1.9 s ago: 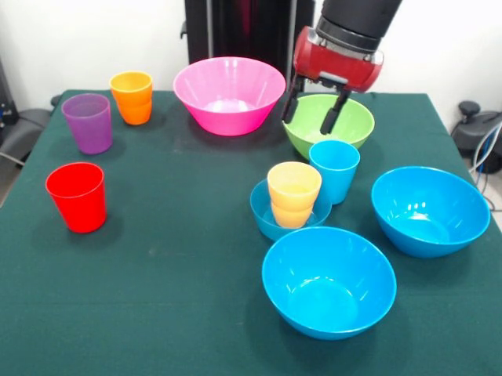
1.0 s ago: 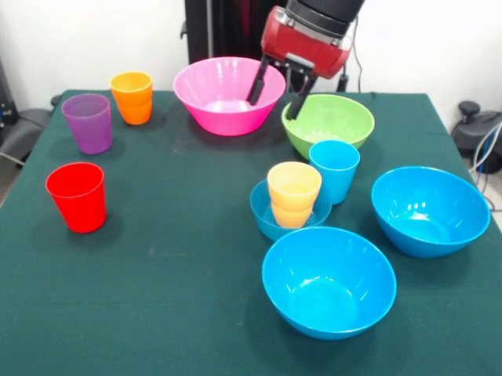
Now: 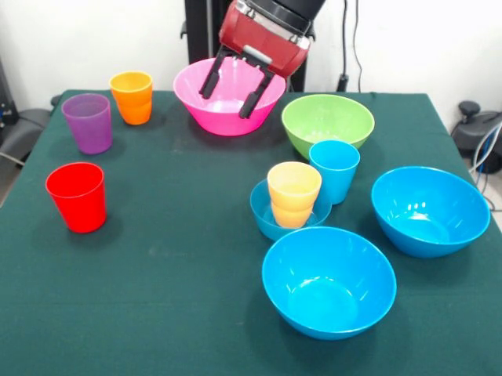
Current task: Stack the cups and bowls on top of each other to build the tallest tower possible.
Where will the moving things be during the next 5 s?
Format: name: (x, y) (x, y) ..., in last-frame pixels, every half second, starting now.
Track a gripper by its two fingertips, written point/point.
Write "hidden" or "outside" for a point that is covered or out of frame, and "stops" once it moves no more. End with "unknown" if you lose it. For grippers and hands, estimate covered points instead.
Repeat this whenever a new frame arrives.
gripper: (240, 116)/(211, 100) (219, 129)/(191, 112) (221, 129)/(195, 115) (260, 119)/(236, 107) (292, 124)/(267, 113) (319, 125)/(293, 115) (346, 128)/(321, 118) (366, 137)/(340, 128) (376, 145)/(350, 136) (359, 168)/(334, 159) (345, 186)/(321, 177)

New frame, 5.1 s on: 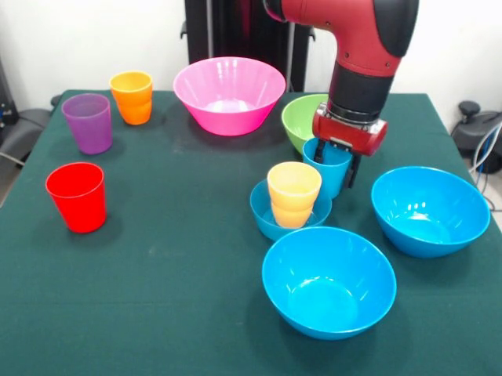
blue cup: (327, 168) (329, 166) (337, 152) (340, 150) (343, 144) (356, 129) (371, 128) (387, 140) stops
green bowl: (328, 128) (328, 126) (331, 112) stops
gripper: (344, 187)/(321, 177) (350, 184)/(327, 175) (354, 167)/(354, 167) (357, 166)/(357, 166) (360, 160)/(360, 160) (374, 141)/(374, 141) (390, 142)/(390, 142) (407, 154)/(407, 154) (408, 158)/(408, 158) (413, 162)/(391, 153) (411, 160)/(390, 149)

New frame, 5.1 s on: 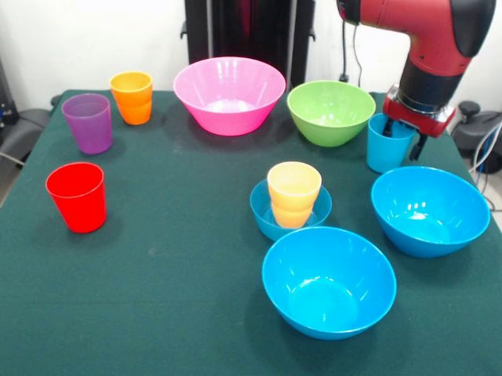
blue cup: (390, 142) (390, 142) (390, 142) (390, 142) (390, 142) (390, 142) (390, 142) (389, 142) (382, 140) (372, 137) (372, 127)
gripper: (410, 159)/(389, 148) (410, 150)/(388, 139) (422, 141)/(398, 130) (427, 133)/(403, 123) (423, 135)/(398, 124) (425, 137)/(399, 126) (422, 138)/(397, 127) (404, 148)/(382, 136) (390, 154)/(369, 142) (388, 154)/(376, 147) (384, 150)/(384, 150)

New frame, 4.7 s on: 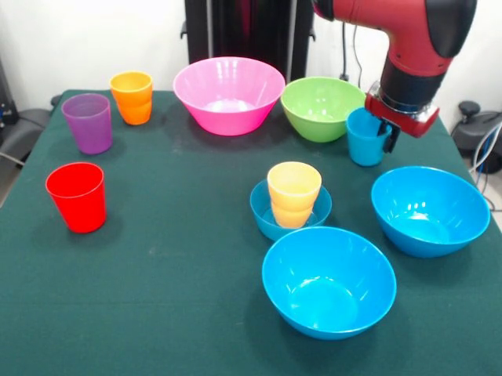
blue cup: (369, 136) (373, 121) (377, 108) (374, 98) (358, 95) (318, 98) (301, 102) (317, 111) (320, 117) (318, 119) (320, 124)
gripper: (385, 151)/(384, 151) (385, 144)/(385, 144) (397, 119)/(397, 119) (396, 110)/(396, 110) (385, 107)/(385, 107) (347, 111)/(347, 111) (326, 116)/(326, 116) (344, 125)/(344, 125) (350, 129)/(350, 129) (345, 132)/(345, 132) (348, 137)/(348, 137)

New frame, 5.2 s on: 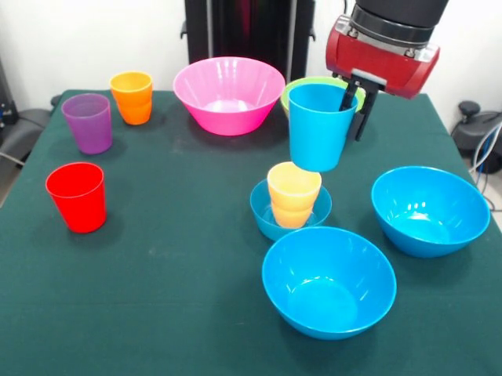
blue cup: (321, 126) (317, 128) (314, 130) (312, 132) (310, 137) (307, 139) (306, 137) (306, 137) (307, 141) (299, 149) (293, 148)
gripper: (349, 138)/(349, 138) (347, 141)/(347, 141) (341, 142)/(341, 142) (339, 143)/(339, 143) (336, 148)/(336, 148) (333, 151)/(333, 151) (331, 150)/(331, 150) (330, 149)/(330, 149) (333, 152)/(333, 152) (325, 160)/(325, 160) (316, 161)/(316, 161)

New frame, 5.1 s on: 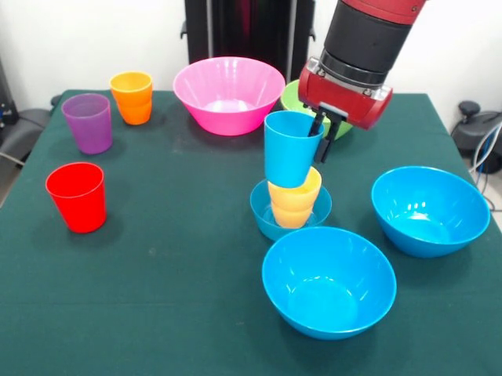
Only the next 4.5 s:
blue cup: (292, 147) (287, 144) (284, 139) (287, 140) (292, 142) (299, 147) (305, 152) stops
gripper: (315, 160)/(315, 160) (310, 157)/(310, 157) (305, 153)/(305, 153) (309, 153)/(309, 153) (313, 154)/(313, 154) (323, 160)/(323, 160) (329, 164)/(329, 164) stops

